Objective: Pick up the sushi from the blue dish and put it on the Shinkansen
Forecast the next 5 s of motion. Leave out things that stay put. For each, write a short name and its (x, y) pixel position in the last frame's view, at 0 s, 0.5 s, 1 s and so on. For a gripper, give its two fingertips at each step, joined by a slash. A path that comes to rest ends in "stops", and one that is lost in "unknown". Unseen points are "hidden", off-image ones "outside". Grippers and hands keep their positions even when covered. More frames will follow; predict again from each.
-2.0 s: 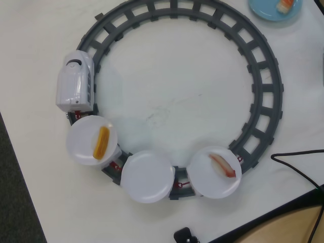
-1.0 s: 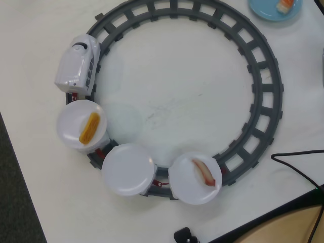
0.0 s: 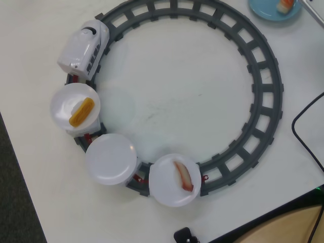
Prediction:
orange shrimp sushi: (286, 3) (286, 3) (286, 3) (286, 3) (286, 3) (286, 3) hidden hidden hidden hidden (282, 35)
white Shinkansen toy locomotive: (84, 50) (88, 43) (93, 36) (99, 29) (106, 23) (113, 18) (121, 12) (129, 8) (138, 5) (146, 2) (155, 0)
white plate car with egg sushi: (76, 109) (74, 100) (73, 91) (73, 81) (74, 72) (75, 64) (78, 55) (82, 47) (87, 40) (92, 32) (98, 25)
white plate car: (112, 160) (105, 154) (98, 146) (91, 139) (86, 130) (81, 122) (77, 114) (75, 105) (74, 96) (73, 87) (73, 77)
white plate car with red-white sushi: (175, 180) (165, 180) (154, 178) (144, 175) (135, 172) (126, 168) (117, 163) (109, 157) (102, 150) (95, 143) (89, 136)
yellow egg sushi: (82, 112) (78, 103) (77, 94) (76, 85) (76, 76) (77, 67) (78, 59) (81, 51) (85, 43) (89, 35) (94, 28)
red and white sushi: (183, 176) (173, 177) (163, 176) (153, 174) (142, 171) (132, 167) (123, 163) (114, 158) (106, 151) (99, 144) (93, 137)
white robot gripper: outside (279, 9)/(274, 0) (290, 6)/(282, 0) (292, 6)/(282, 0) (290, 8)/(280, 0) (290, 6)/(281, 1) (291, 4)/(281, 0) outside outside outside (281, 44)/(273, 31)

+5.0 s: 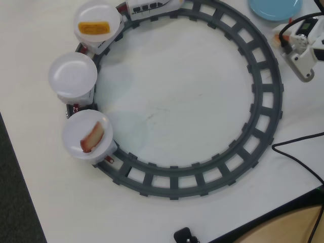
orange shrimp sushi: (282, 35) (282, 35) (282, 36) (282, 36) (282, 36) (282, 36) (282, 36) (282, 36) (282, 36) (281, 39) (279, 43)
white Shinkansen toy locomotive: (155, 0) (164, 0) (173, 0) (182, 0) (191, 1) (199, 3) (207, 5) (215, 8) (223, 11) (230, 15) (237, 20)
white plate car with egg sushi: (98, 25) (105, 20) (113, 15) (120, 9) (128, 6) (136, 3) (145, 1) (153, 0) (162, 0) (170, 0) (179, 0)
white plate car: (73, 77) (75, 69) (78, 60) (80, 51) (85, 44) (90, 36) (95, 30) (100, 23) (107, 18) (115, 13) (123, 8)
white plate car with red-white sushi: (89, 136) (85, 127) (80, 118) (76, 110) (74, 100) (73, 91) (73, 83) (73, 74) (75, 65) (78, 57) (82, 48)
yellow egg sushi: (94, 28) (100, 21) (106, 15) (113, 9) (120, 5) (129, 2) (137, 1) (147, 0) (156, 0) (166, 0) (175, 0)
red and white sushi: (93, 137) (88, 129) (83, 120) (77, 111) (75, 103) (74, 94) (73, 85) (73, 76) (74, 67) (76, 58) (79, 49)
white robot gripper: (281, 44)/(273, 31) (282, 45)/(273, 31) (282, 45)/(273, 32) (282, 46)/(273, 32) (282, 46)/(273, 32) (282, 46)/(273, 32) (282, 46)/(273, 32) (282, 46)/(273, 32) (282, 46)/(273, 32) (280, 48)/(272, 35) (278, 52)/(269, 39)

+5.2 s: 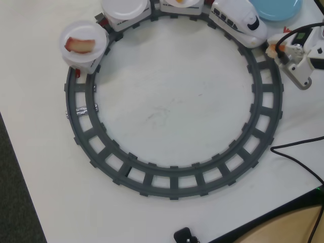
orange shrimp sushi: (278, 44) (278, 44) (273, 45) (271, 40) (271, 24) (261, 18) hidden hidden hidden hidden hidden
white Shinkansen toy locomotive: (239, 21) (245, 27) (251, 32) (256, 38) (261, 46) (265, 54) (267, 63) (270, 72) (272, 81) (273, 90) (272, 99)
white plate car with egg sushi: (182, 0) (191, 0) (199, 1) (208, 2) (218, 4) (226, 9) (233, 14) (241, 19) (248, 24) (254, 31) (260, 38)
white plate car: (126, 7) (134, 3) (143, 1) (151, 0) (160, 0) (169, 0) (177, 0) (186, 0) (195, 0) (204, 1) (212, 3)
white plate car with red-white sushi: (84, 46) (88, 38) (94, 31) (100, 24) (107, 19) (114, 14) (122, 10) (131, 5) (139, 2) (148, 0) (156, 0)
yellow egg sushi: (178, 0) (187, 0) (195, 0) (203, 0) (210, 1) (218, 3) (225, 8) (232, 12) (239, 16) (246, 21) (252, 27)
red and white sushi: (80, 46) (84, 37) (89, 30) (95, 22) (101, 15) (108, 9) (116, 6) (124, 2) (132, 0) (142, 0) hidden
white robot gripper: (277, 54)/(268, 41) (277, 54)/(268, 41) (273, 55)/(263, 41) (274, 49)/(261, 35) (276, 33)/(260, 19) (266, 27)/(251, 14) outside outside outside outside (234, 5)/(222, 0)

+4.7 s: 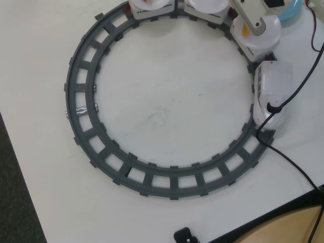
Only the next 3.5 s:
orange shrimp sushi: hidden hidden (232, 4) (233, 6) (234, 7) (240, 8) (247, 13) (253, 19)
white Shinkansen toy locomotive: (273, 94) (271, 104) (269, 112) (266, 120) (263, 128) (259, 135) (254, 142) (248, 149)
white plate car with egg sushi: (257, 34) (263, 42) (267, 49) (270, 56) (272, 63) (275, 70) (276, 79) (276, 88)
white plate car: (208, 2) (216, 4) (224, 8) (231, 12) (238, 16) (245, 22) (252, 27) (258, 34)
white plate car with red-white sushi: (152, 0) (160, 0) (169, 0) (177, 0) (185, 0) (192, 0) (201, 0) (209, 2)
yellow egg sushi: (249, 24) (255, 30) (260, 36) (264, 43) (267, 51) (270, 59) (272, 67) (274, 76)
red and white sushi: (146, 0) hidden hidden hidden hidden hidden hidden (205, 0)
white robot gripper: outside (234, 5)/(222, 0) (236, 10)/(222, 1) (238, 12)/(223, 1) (241, 14)/(224, 2) (252, 6)/(236, 1) outside outside

